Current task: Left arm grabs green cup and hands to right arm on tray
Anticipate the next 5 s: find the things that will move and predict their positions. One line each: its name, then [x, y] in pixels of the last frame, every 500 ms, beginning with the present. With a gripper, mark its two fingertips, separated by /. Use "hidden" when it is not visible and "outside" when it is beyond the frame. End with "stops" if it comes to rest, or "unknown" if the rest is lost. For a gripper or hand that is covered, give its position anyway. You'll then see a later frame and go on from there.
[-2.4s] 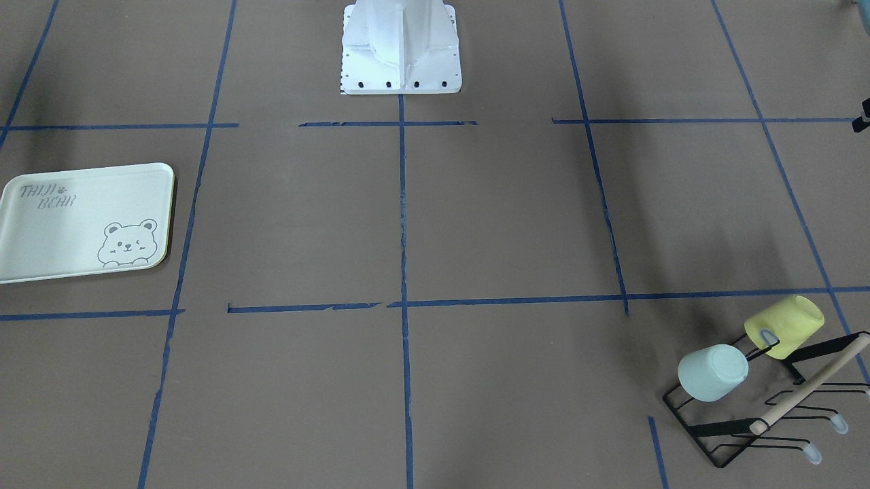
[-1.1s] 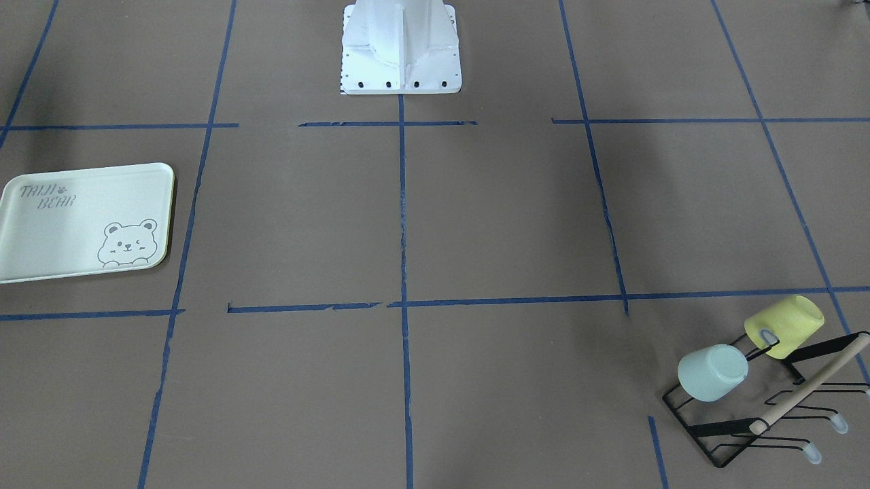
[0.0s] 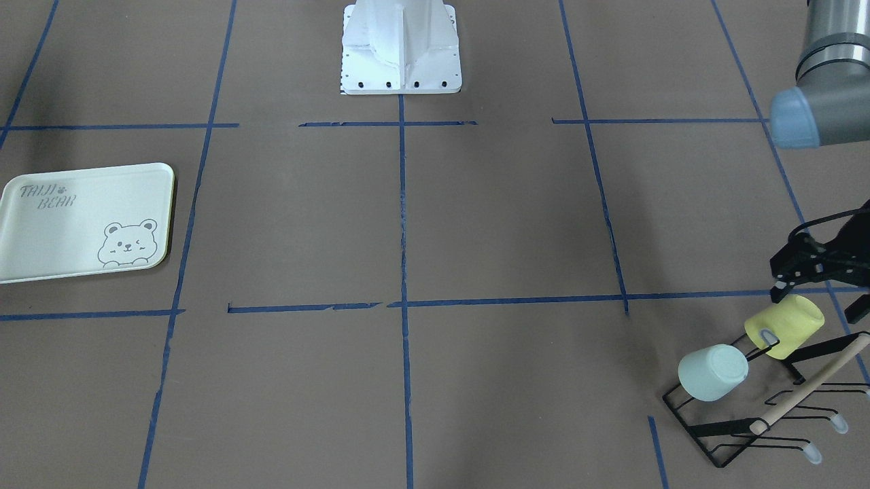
pale green cup: [712, 372] [712, 372] [712, 372] [712, 372] [713, 373] [714, 374] [754, 358] [703, 329] [595, 289] [521, 253] [447, 216]
robot's left gripper: [849, 318]/[779, 298] [778, 346]/[714, 325] [767, 363]/[704, 341] [754, 369]/[693, 348] [746, 371]/[688, 351] [740, 371]/[698, 356] [789, 365]/[741, 350] [782, 324]/[731, 312] [616, 279]/[581, 274] [512, 231]/[489, 223] [461, 206]/[441, 198]
robot's right gripper: outside outside outside outside outside outside outside outside outside outside [39, 168]/outside

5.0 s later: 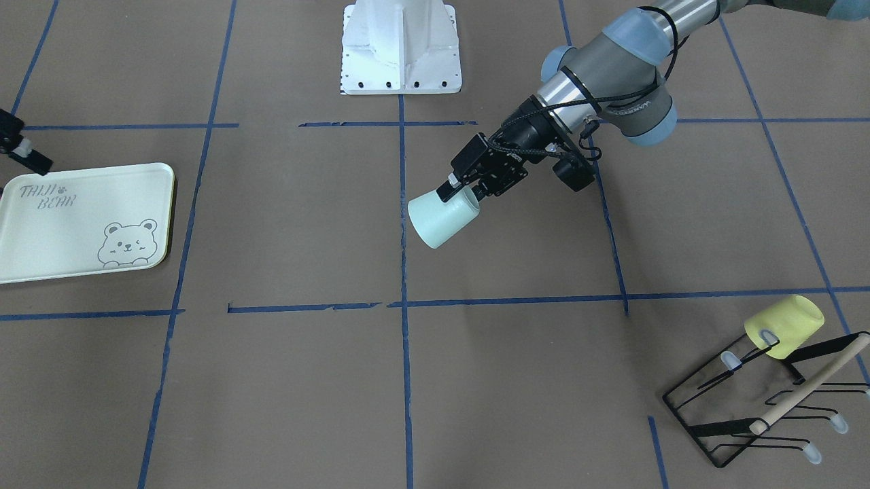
pale green cup: [443, 215] [422, 167] [400, 120] [389, 94] [378, 69] [372, 57] stops
robot's left gripper: [461, 206]/[441, 197] [438, 172]/[425, 158] [412, 121]/[406, 100] [403, 86]/[400, 61] [388, 67]/[385, 42] [383, 61]/[380, 35] stops
robot's right gripper: [47, 168]/[0, 195] [206, 143]/[174, 175] [284, 74]/[264, 119] [315, 19]/[309, 70] [329, 3]/[326, 58] [348, 16]/[343, 68] [362, 9]/[357, 62] [367, 12]/[361, 61] [369, 20]/[363, 61] [372, 36]/[369, 50] [370, 41]/[369, 48]

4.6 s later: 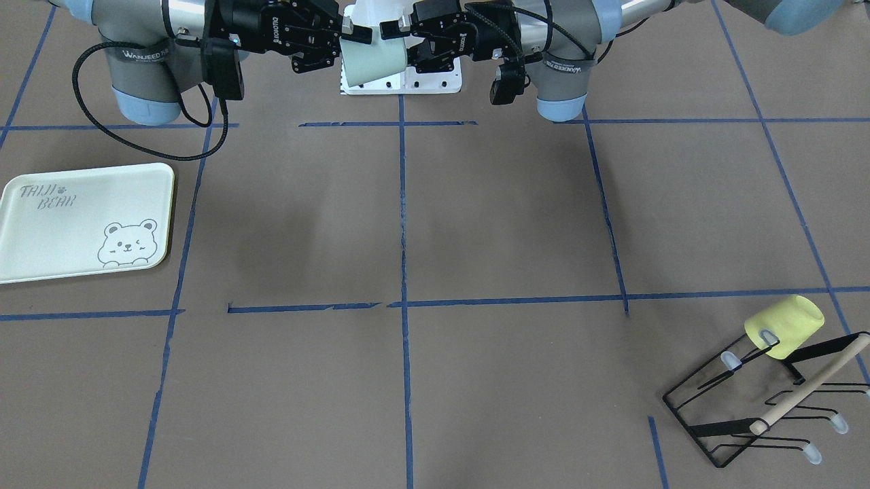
pale green cup: [372, 57] [372, 59] [363, 79] [348, 111] [306, 145] [219, 185] [167, 199] [129, 203] [92, 207] [78, 208] [78, 208]
robot's left gripper: [383, 56]/[380, 30] [388, 63]/[385, 30] [402, 86]/[398, 49] [438, 152]/[426, 127] [527, 221]/[498, 214] [591, 209]/[545, 208] [640, 182]/[590, 178] [646, 178]/[596, 173] [646, 178]/[596, 173] [645, 178]/[596, 173] [665, 178]/[614, 170]
robot's right gripper: [371, 38]/[369, 49] [371, 41]/[370, 45] [372, 36]/[372, 38] [356, 87]/[356, 89] [307, 173]/[305, 174] [219, 192]/[216, 192] [117, 196]/[115, 196] [85, 199]/[82, 200] [96, 208]/[86, 208] [109, 198]/[57, 201] [18, 179]/outside

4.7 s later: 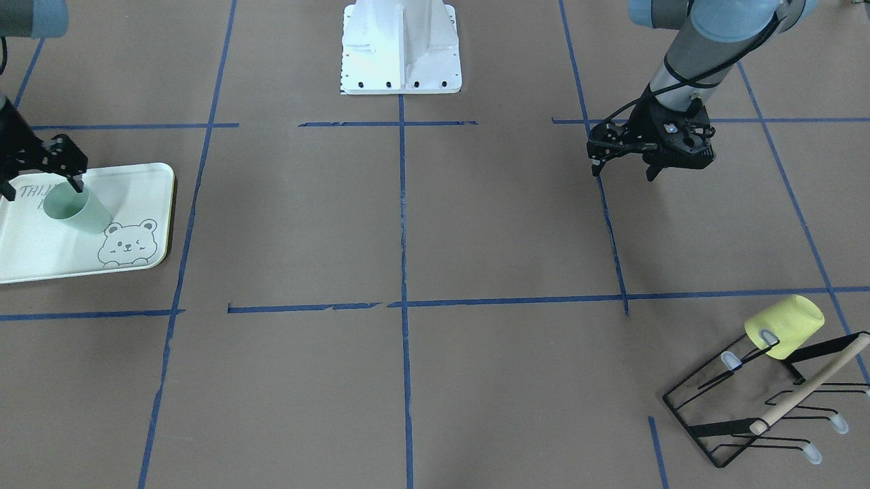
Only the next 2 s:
robot's left gripper: [646, 178]/[596, 173] [736, 174]/[684, 161] outside/[847, 131] outside/[867, 110] outside/[867, 106]
robot's right gripper: [79, 189]/[17, 197] outside outside stops

